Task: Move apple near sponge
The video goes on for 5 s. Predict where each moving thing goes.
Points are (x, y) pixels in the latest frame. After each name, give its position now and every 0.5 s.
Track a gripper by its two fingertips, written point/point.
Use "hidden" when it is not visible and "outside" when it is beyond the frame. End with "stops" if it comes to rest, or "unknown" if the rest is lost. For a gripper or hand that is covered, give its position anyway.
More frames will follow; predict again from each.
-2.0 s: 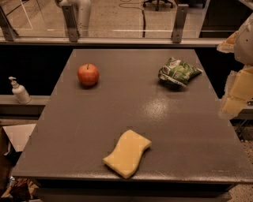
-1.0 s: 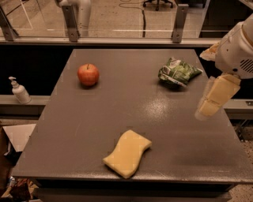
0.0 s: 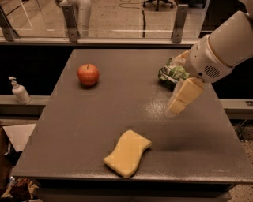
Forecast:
robot gripper with yellow fingers: (168, 114)/(173, 61) (161, 112)/(169, 61) (148, 108)/(159, 60) (131, 103)/(144, 57) (114, 100)/(127, 55) (99, 97)/(113, 54) (89, 95)/(105, 56) (85, 93)/(102, 60) (82, 91)/(97, 64) (82, 88)/(92, 68) (82, 86)/(87, 71)

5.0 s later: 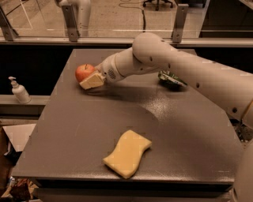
red apple: (86, 75) (96, 71) (111, 74) (124, 82) (136, 88) (144, 97) (148, 108) (149, 121) (145, 129) stops
yellow sponge: (127, 153) (127, 153) (127, 153) (127, 153) (127, 153) (127, 153) (127, 153) (127, 154) (123, 159) stops
robot gripper with yellow fingers: (82, 86)/(87, 71) (93, 83)/(97, 67) (109, 87)/(113, 70) (121, 95)/(125, 77) (133, 102)/(137, 83) (143, 111)/(146, 91) (148, 123)/(150, 100) (150, 137)/(149, 110) (148, 146)/(145, 118) (148, 147)/(146, 118) (152, 151)/(146, 115)

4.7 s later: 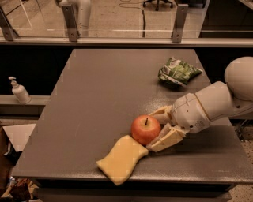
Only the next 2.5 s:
robot gripper with yellow fingers: (149, 148)/(146, 118) (154, 153)/(146, 113) (159, 158)/(147, 108) (166, 159)/(151, 102) (176, 151)/(161, 95) (195, 141)/(181, 86)

